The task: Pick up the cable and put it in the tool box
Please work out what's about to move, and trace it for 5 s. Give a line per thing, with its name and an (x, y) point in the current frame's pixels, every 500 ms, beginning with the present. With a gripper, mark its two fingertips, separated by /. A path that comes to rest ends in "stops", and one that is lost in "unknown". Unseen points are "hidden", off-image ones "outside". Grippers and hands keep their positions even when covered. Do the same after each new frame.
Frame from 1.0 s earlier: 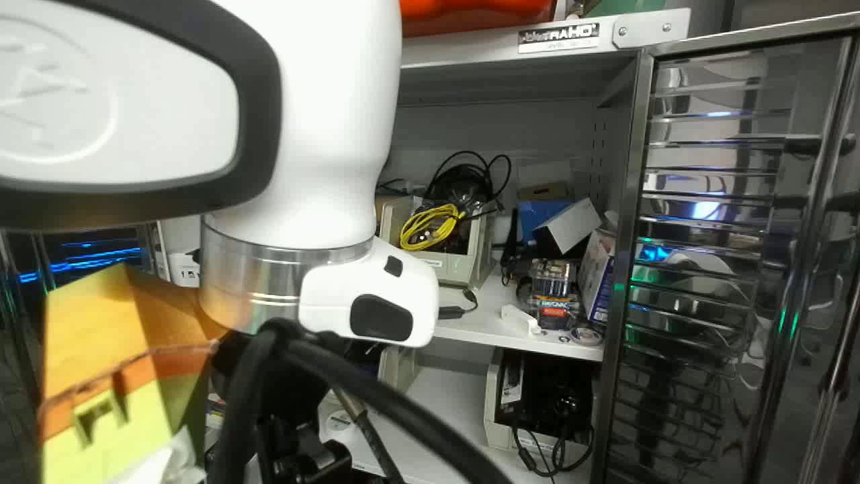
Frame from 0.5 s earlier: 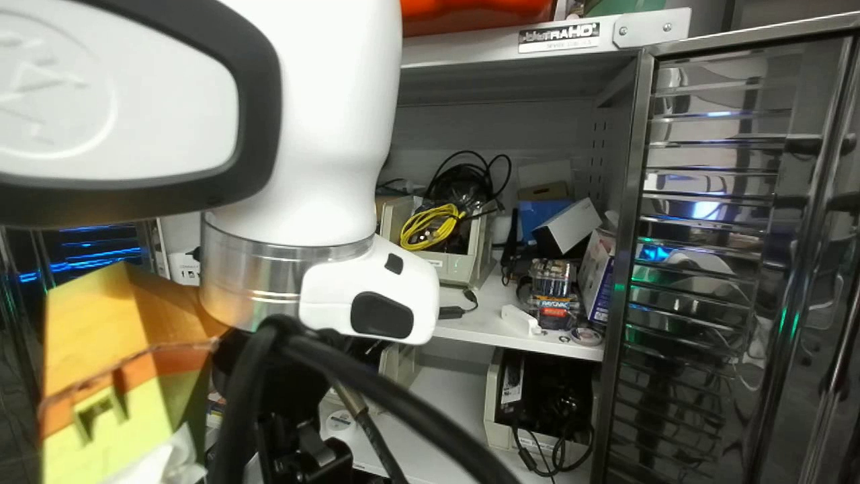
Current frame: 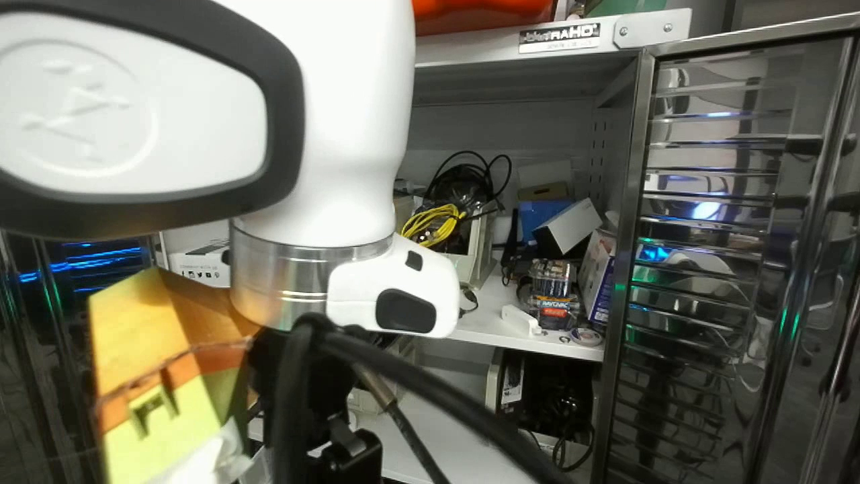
black cable: (426, 307) hidden (426, 307) (426, 307) (426, 307) (426, 307) (426, 307) (424, 310) (423, 324) (423, 328) (419, 307)
gripper: outside/(276, 451) (450, 441)/(396, 382) (476, 372)/(434, 334) (471, 326)/(436, 298) (472, 317)/(438, 292) (464, 315)/(431, 292) (460, 322)/(427, 300) (458, 320)/(437, 308) (460, 322)/(446, 316) (459, 322)/(445, 317) (455, 282)/(441, 279)

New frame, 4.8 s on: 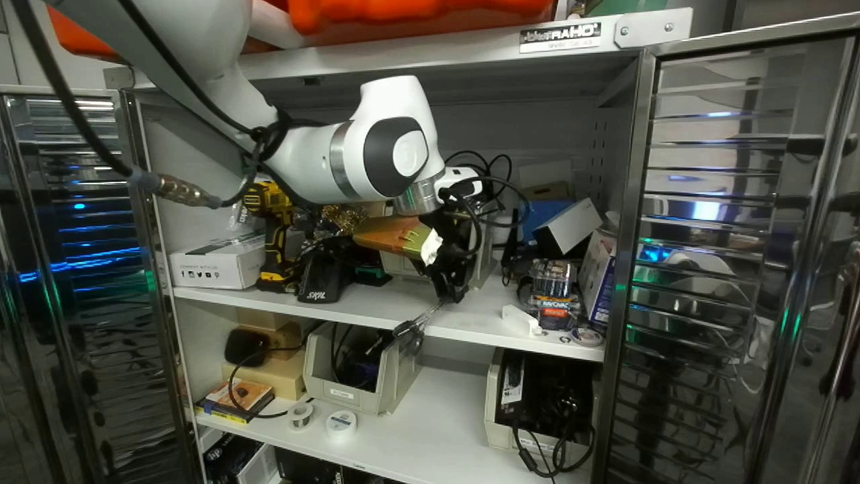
black cable: (422, 323) (416, 284) (421, 245) (439, 223) (466, 209) stops
gripper: (459, 302)/(445, 297) (443, 258)/(428, 255) (438, 216)/(423, 213) (426, 193)/(412, 189) (464, 188)/(450, 184) (472, 197)/(459, 192) (464, 205)/(444, 197) (454, 197)/(420, 182) (436, 225)/(401, 209) (417, 249)/(381, 229) (363, 268)/(325, 240)

